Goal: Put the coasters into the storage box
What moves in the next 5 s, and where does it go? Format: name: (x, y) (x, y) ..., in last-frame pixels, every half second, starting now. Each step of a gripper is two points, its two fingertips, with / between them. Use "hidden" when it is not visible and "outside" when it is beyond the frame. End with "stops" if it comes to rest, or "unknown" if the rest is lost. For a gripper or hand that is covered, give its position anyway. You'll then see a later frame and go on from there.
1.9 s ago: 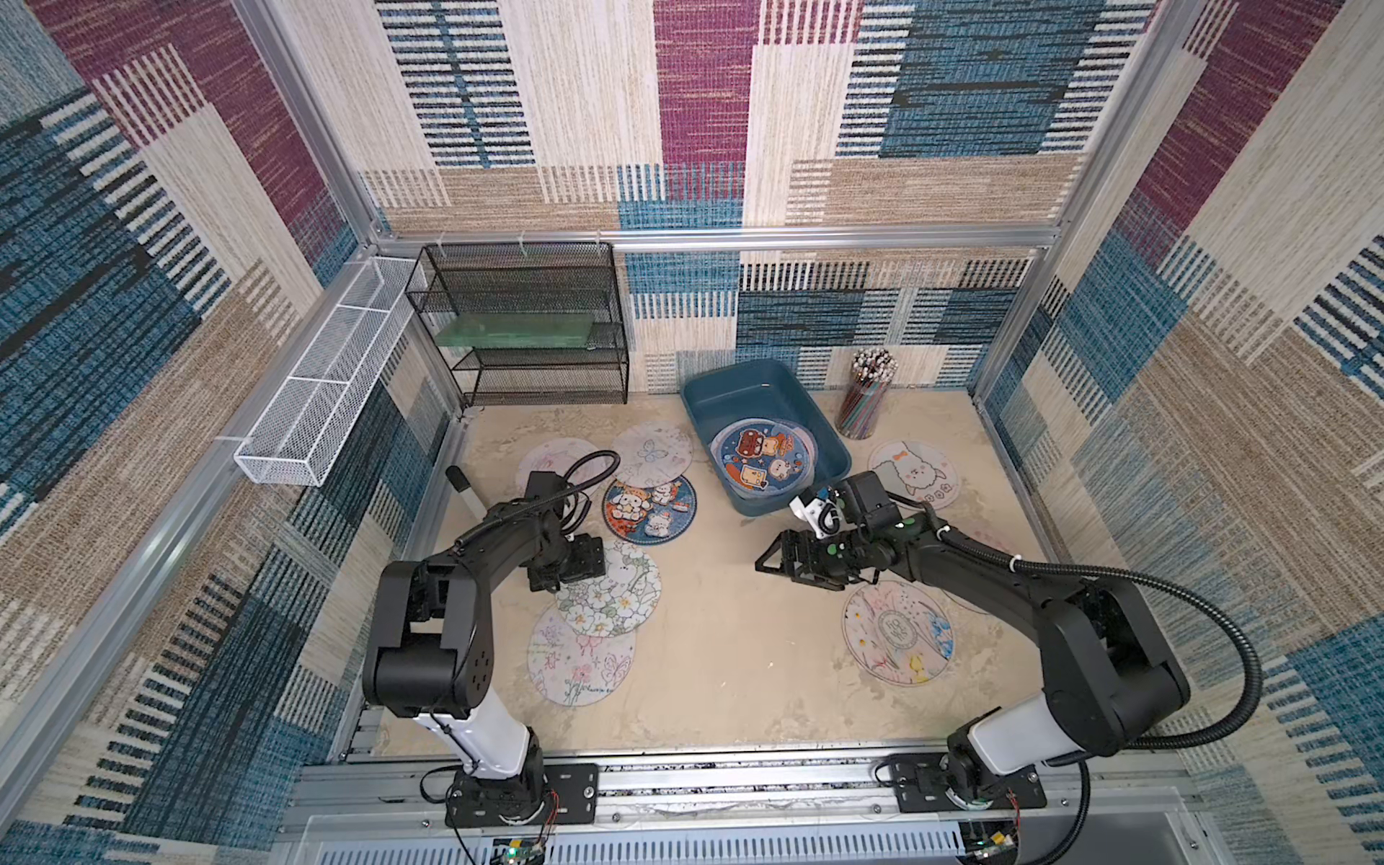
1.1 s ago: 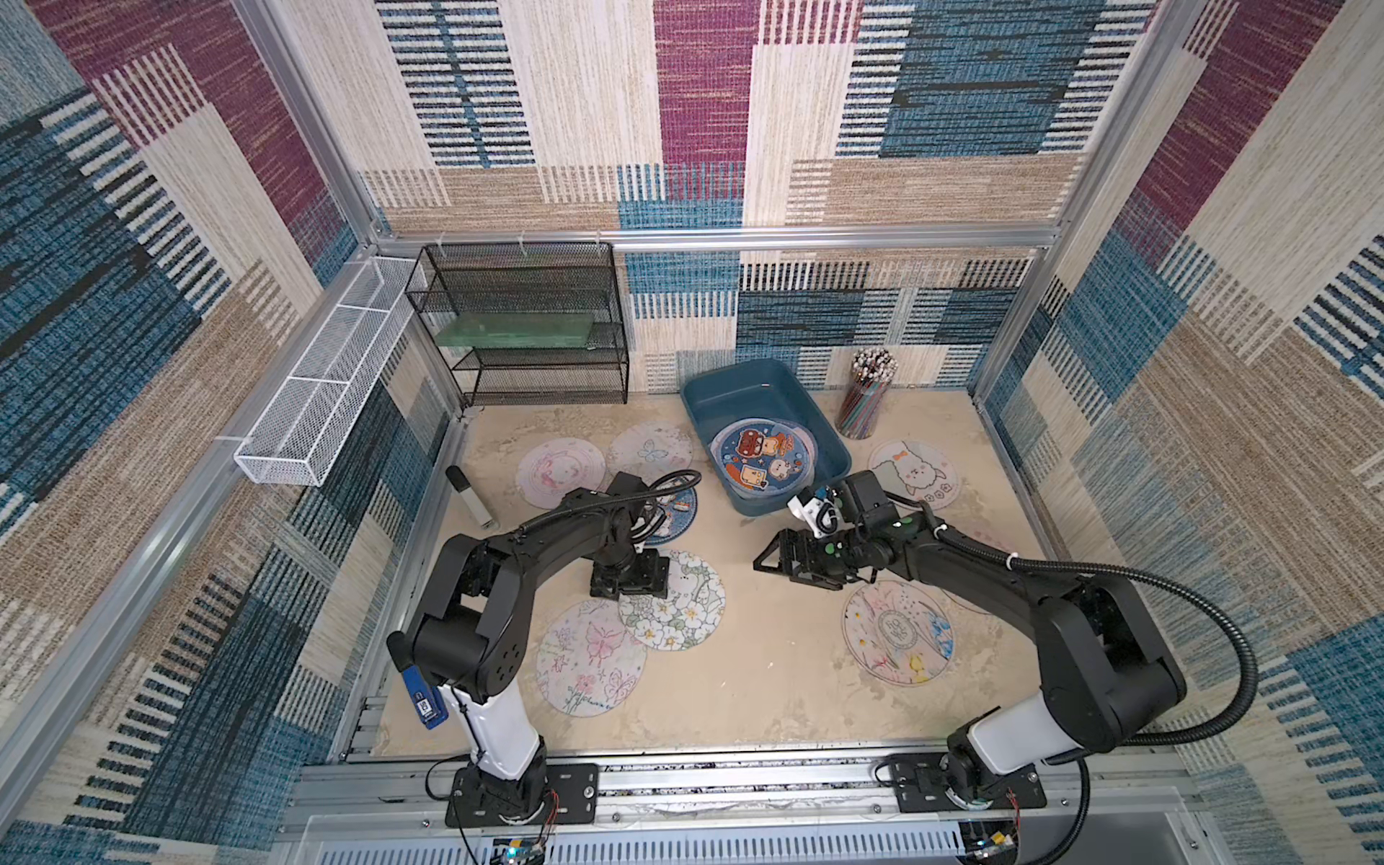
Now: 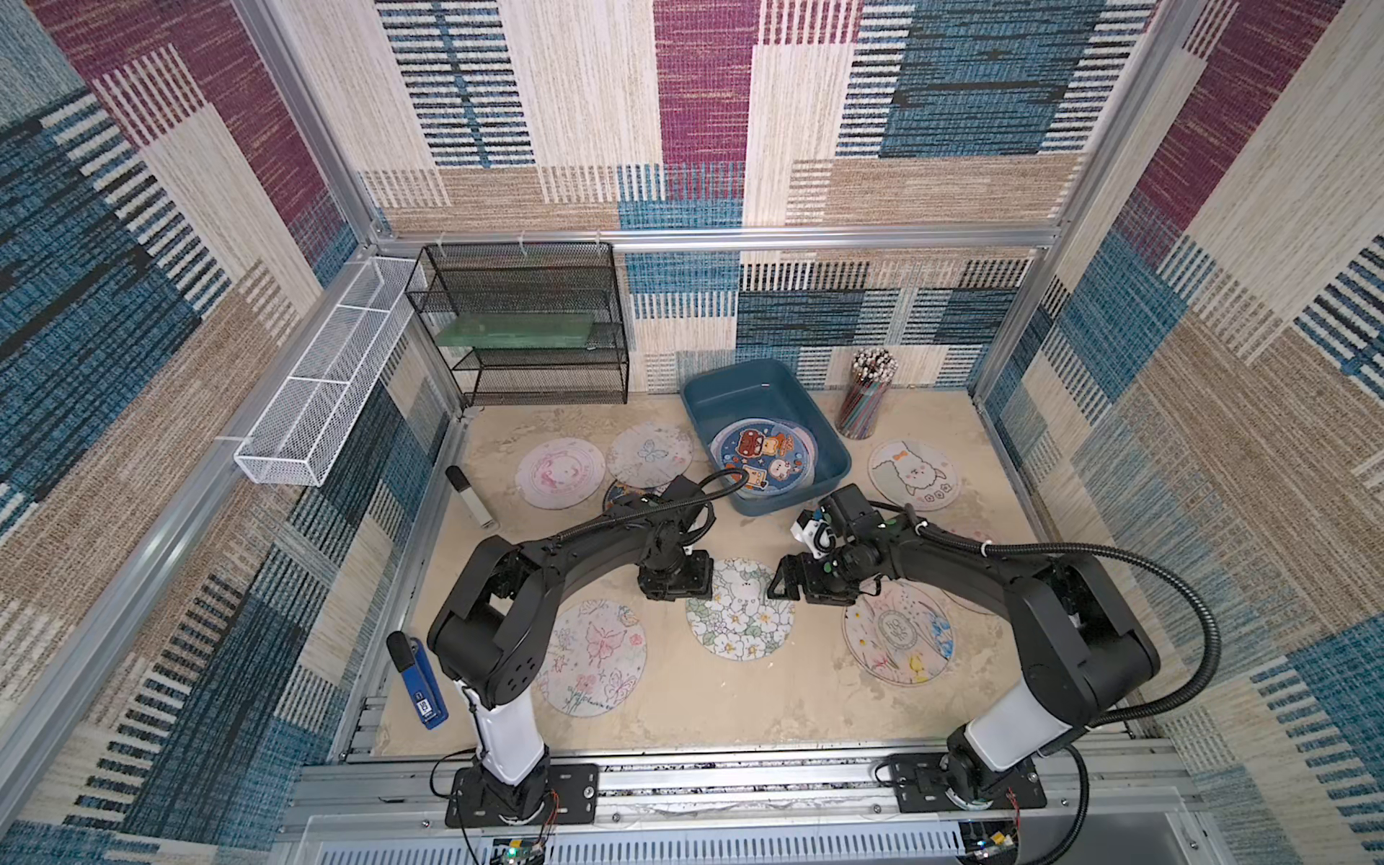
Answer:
green and white floral coaster: (740, 610) (738, 610) (735, 610) (733, 610) (731, 610) (727, 610) (721, 610) (718, 610) (718, 612) (721, 606) (731, 565)
robot's left gripper: (678, 598)/(711, 597) (681, 615)/(709, 615) (681, 617)/(708, 618) (681, 619)/(704, 620) (680, 620)/(702, 621) (681, 621)/(702, 622) (681, 621)/(701, 623) (681, 618)/(704, 620) (675, 623)/(699, 625) (683, 625)/(691, 625) (708, 576)/(709, 576)
robot's right gripper: (768, 594)/(805, 599) (762, 604)/(797, 605) (756, 605)/(790, 606) (755, 603)/(787, 606) (755, 603)/(784, 605) (752, 602)/(780, 605) (745, 600)/(773, 603) (741, 601)/(769, 605) (746, 603)/(774, 607) (750, 602)/(778, 607) (770, 589)/(799, 596)

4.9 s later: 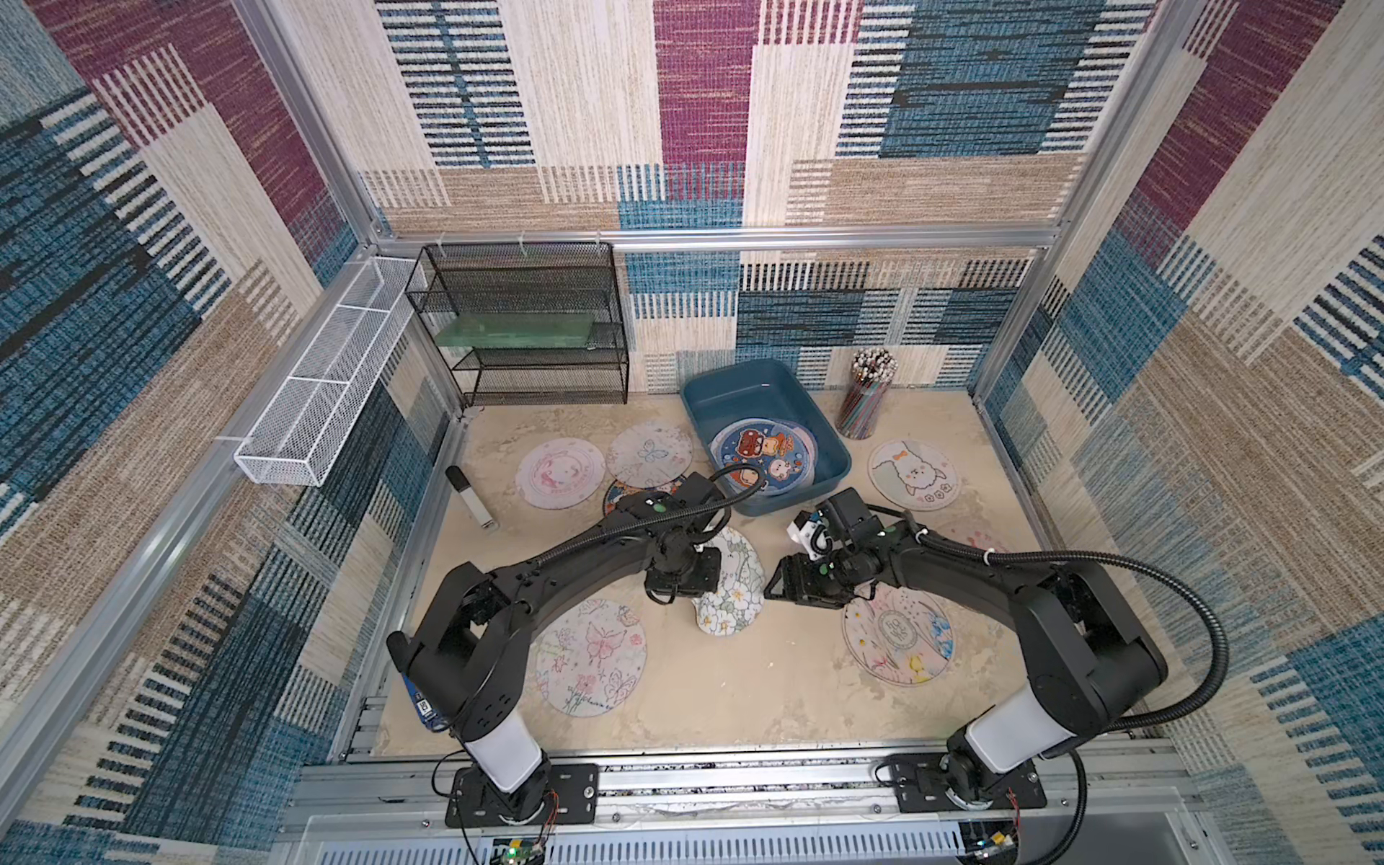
green and white floral coaster: (727, 582) (746, 497) (780, 469) (793, 451) (775, 456) stops
multicolored pastel doodle coaster: (897, 631) (897, 631) (897, 631) (897, 631) (897, 631) (897, 631) (897, 631) (897, 631) (889, 630) (816, 631) (790, 633)
robot's left gripper: (702, 591)/(703, 591) (733, 518)/(734, 518) (786, 463)/(787, 463) (772, 465)/(773, 465) (741, 459)/(754, 463) (729, 431)/(760, 440) (743, 481)/(780, 491) (738, 529)/(781, 538) (741, 543)/(783, 552) (733, 569)/(775, 577) (731, 618)/(770, 627)
robot's right gripper: (765, 594)/(794, 600) (785, 575)/(814, 583) (796, 565)/(826, 576) (808, 569)/(838, 582) (809, 570)/(839, 584) (808, 572)/(839, 586) (876, 561)/(923, 592) (914, 604)/(960, 643) (903, 603)/(951, 638) (824, 596)/(869, 619) (801, 597)/(844, 618)

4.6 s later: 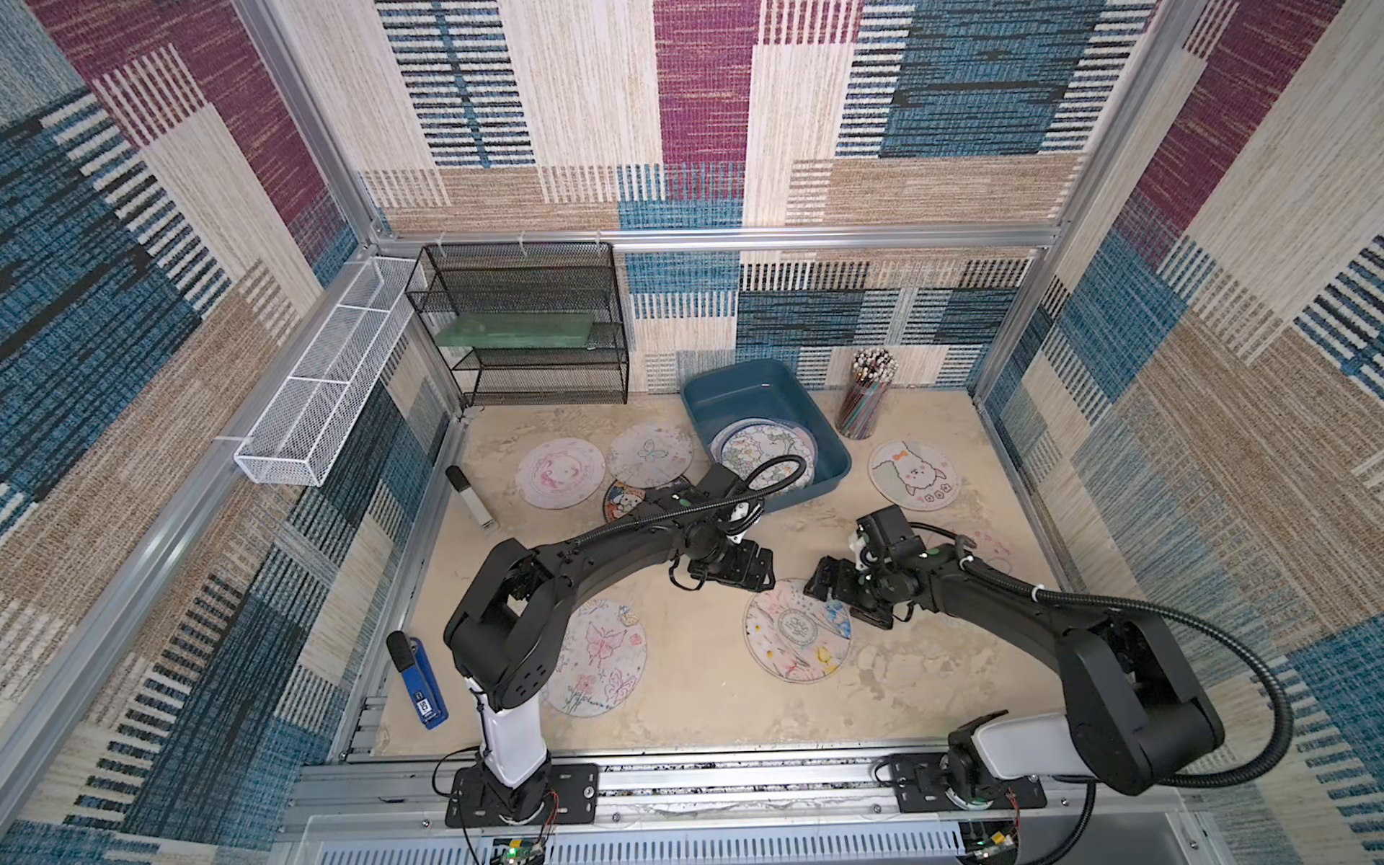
multicolored pastel doodle coaster: (798, 631) (788, 633) (789, 634) (789, 634) (789, 634) (786, 635) (785, 636) (781, 636) (776, 635) (773, 633) (776, 599)
robot's left gripper: (731, 577)/(773, 586) (731, 627)/(766, 635) (721, 635)/(742, 642) (721, 638)/(740, 644) (728, 636)/(746, 642) stops
robot's right gripper: (806, 595)/(850, 616) (803, 601)/(845, 621) (804, 611)/(844, 627) (803, 619)/(843, 631) (804, 620)/(843, 631) (806, 627)/(841, 638) (811, 633)/(847, 645) (804, 639)/(839, 651) (799, 630)/(832, 647) (798, 624)/(825, 639) (808, 630)/(816, 634)

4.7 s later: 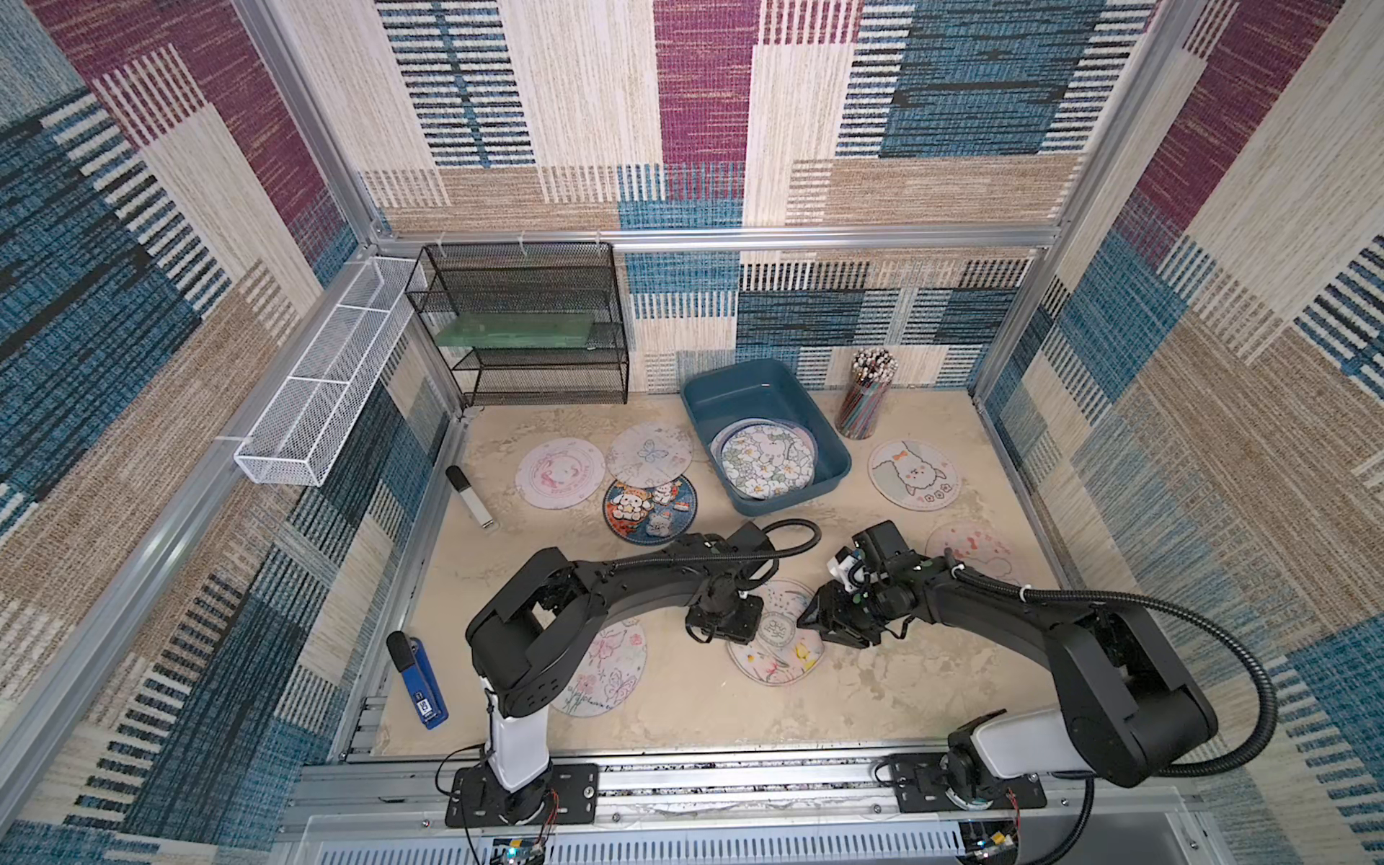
multicolored pastel doodle coaster: (772, 631) (779, 578) (786, 525) (785, 474) (762, 449) (764, 457) stops
pale pink floral coaster: (590, 657) (590, 657) (590, 657) (590, 657) (590, 657) (590, 657) (590, 657) (590, 657) (590, 657) (594, 657) (625, 649)
robot's left gripper: (732, 638)/(749, 642) (731, 636)/(752, 641) (708, 626)/(745, 632) (693, 621)/(732, 625) (685, 621)/(725, 625) (681, 621)/(721, 624) (672, 615)/(713, 617) (593, 616)/(636, 604) (534, 653)/(581, 629) (536, 665)/(580, 640) (571, 663)/(617, 645)
robot's right gripper: (799, 625)/(820, 637) (812, 621)/(816, 623) (820, 558)/(824, 560) (802, 469)/(805, 471) (767, 434)/(770, 436) (787, 456)/(790, 458) (783, 445)/(814, 459) (776, 440)/(820, 453) (744, 468)/(784, 476) (755, 460)/(793, 468) (755, 472)/(792, 480)

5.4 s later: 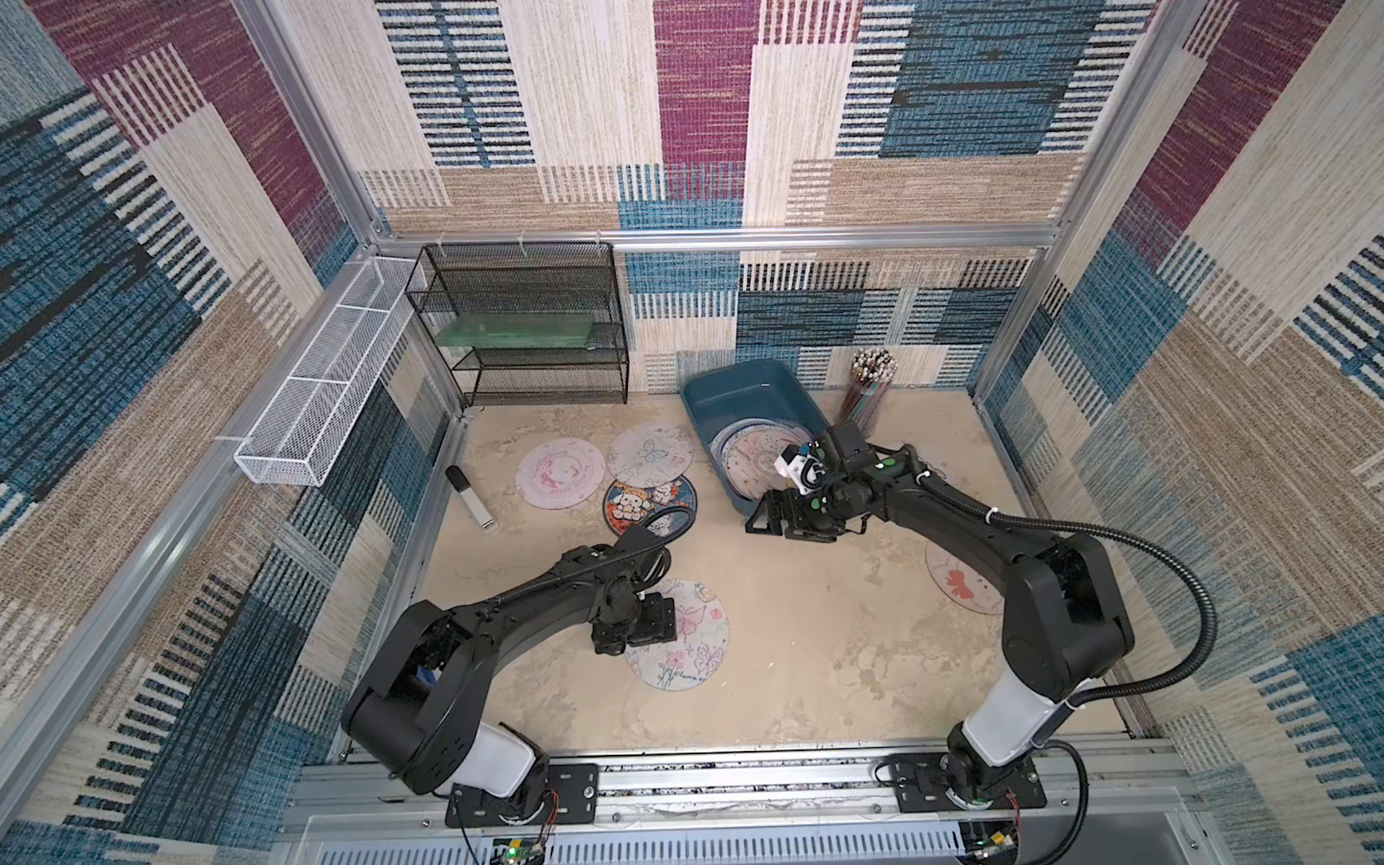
pale pink floral coaster: (677, 634) (709, 627) (709, 627) (708, 627) (704, 627) (701, 626) (698, 625) (702, 598) (712, 553) (743, 500) (807, 435)
robot's left gripper: (626, 646)/(672, 637) (659, 633)/(700, 629) (656, 635)/(692, 632) (655, 638)/(690, 635) (656, 638)/(690, 635) (656, 638)/(689, 635) (659, 636)/(685, 634) (665, 630)/(676, 629) (687, 575)/(692, 575) (732, 495)/(736, 496) (792, 437)/(796, 438)
robot's right gripper: (747, 528)/(785, 534) (749, 594)/(783, 596) (747, 626)/(775, 626) (735, 620)/(762, 621) (734, 618)/(757, 620) (728, 618)/(747, 620) (726, 618)/(745, 621) (726, 615)/(745, 617) (753, 598)/(788, 605) (783, 578)/(820, 591) (803, 576)/(840, 592)

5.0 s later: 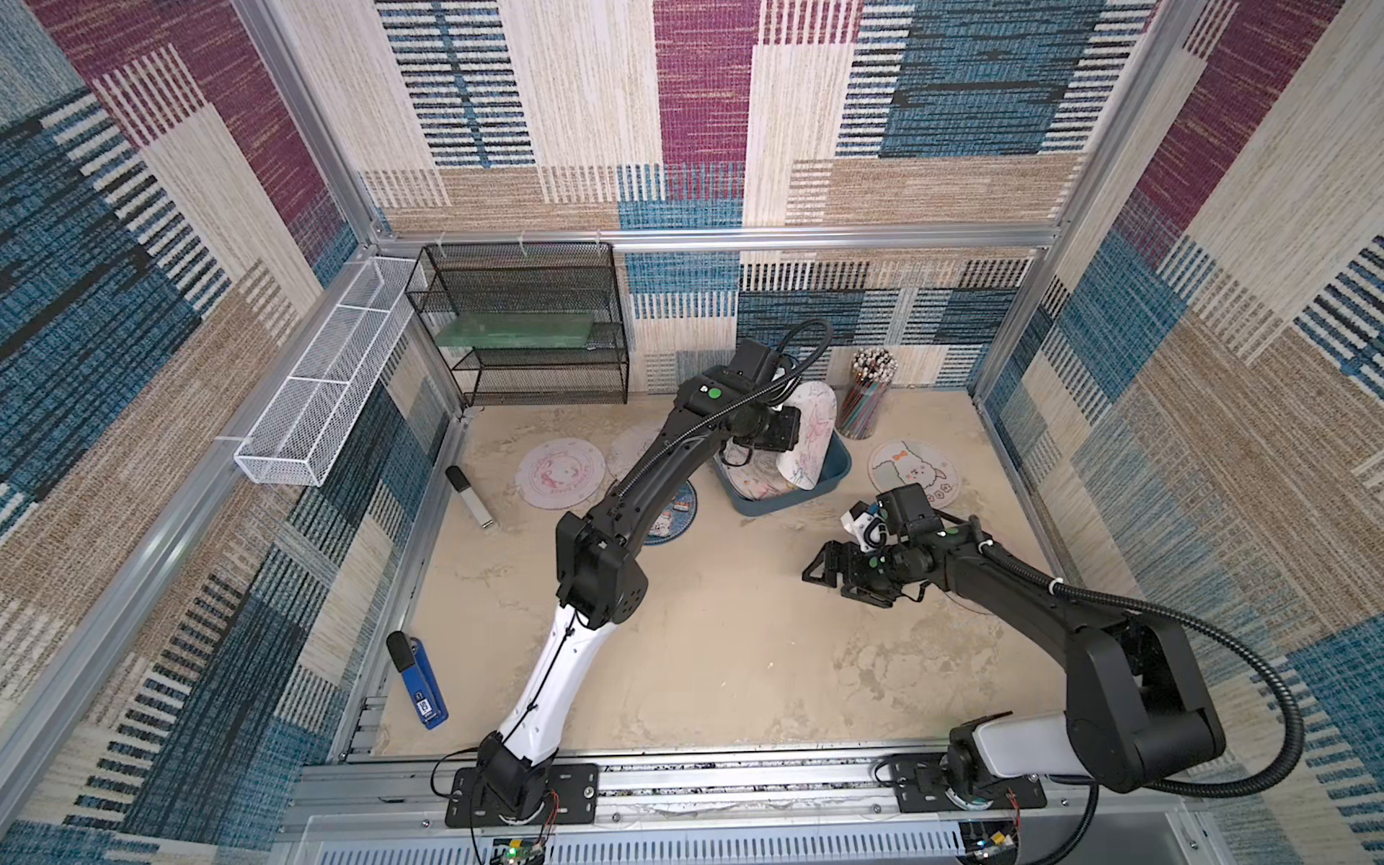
pale pink floral coaster: (807, 435) (776, 458) stops
pink bunny coaster: (980, 569) (980, 569) (980, 569) (980, 569) (980, 569) (980, 569) (980, 569) (980, 569) (966, 566) (948, 564) (954, 564)
robot's left gripper: (792, 437)/(796, 438) (761, 466)/(765, 467) (730, 453)/(763, 457) (719, 436)/(758, 441) (703, 483)/(745, 486) (680, 545)/(723, 546) (683, 548)/(727, 548) stops
robot's right gripper: (803, 576)/(840, 592) (810, 577)/(847, 594) (811, 579)/(849, 596) (811, 571)/(851, 590) (888, 526)/(931, 555) (970, 534)/(1017, 568) (1002, 534)/(1052, 567) (989, 537)/(1036, 568) (951, 537)/(1000, 561) (921, 548)/(971, 568) (964, 538)/(1016, 562)

